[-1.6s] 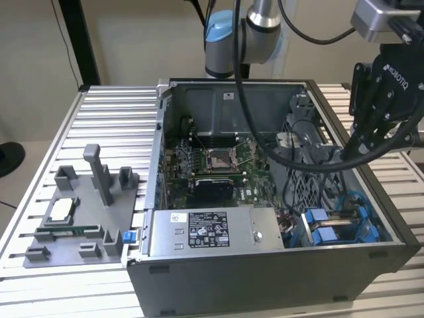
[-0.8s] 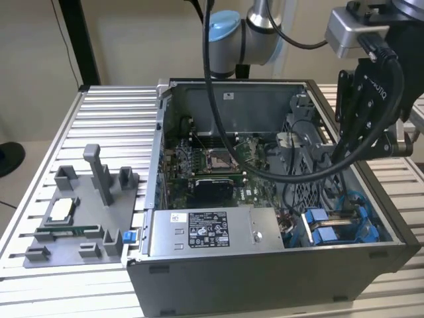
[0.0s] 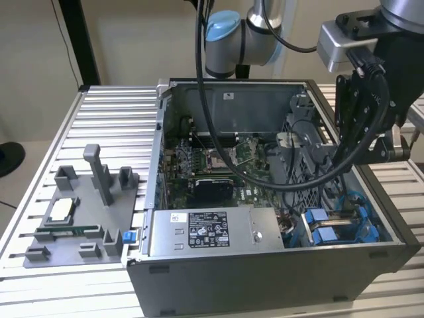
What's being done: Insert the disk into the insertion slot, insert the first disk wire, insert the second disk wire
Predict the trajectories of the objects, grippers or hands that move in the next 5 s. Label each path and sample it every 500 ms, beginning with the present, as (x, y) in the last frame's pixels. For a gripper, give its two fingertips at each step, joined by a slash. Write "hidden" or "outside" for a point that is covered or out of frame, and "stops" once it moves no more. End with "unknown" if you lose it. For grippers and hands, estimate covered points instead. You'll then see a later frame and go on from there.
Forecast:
black two-finger gripper: (333, 168)/(331, 150) (332, 176)/(330, 157) (331, 184)/(329, 164) (331, 187)/(329, 169) (331, 190)/(329, 174) (331, 193)/(329, 180) (336, 207)/(333, 192) (339, 223)/(335, 207) (340, 233)/(336, 215) (339, 234)/(336, 216) (337, 228)/(335, 212)

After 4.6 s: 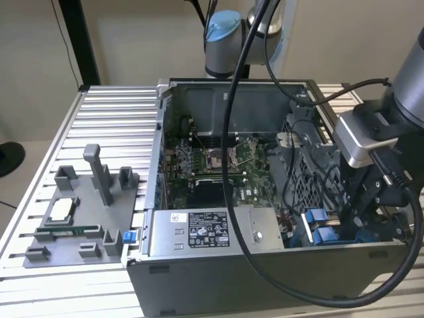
black two-finger gripper: (339, 234)/(336, 216) (337, 227)/(335, 211) (336, 220)/(334, 206) (334, 212)/(333, 201) (333, 208)/(332, 198) (334, 208)/(333, 198) (334, 208)/(333, 199) (335, 208)/(333, 200) stops

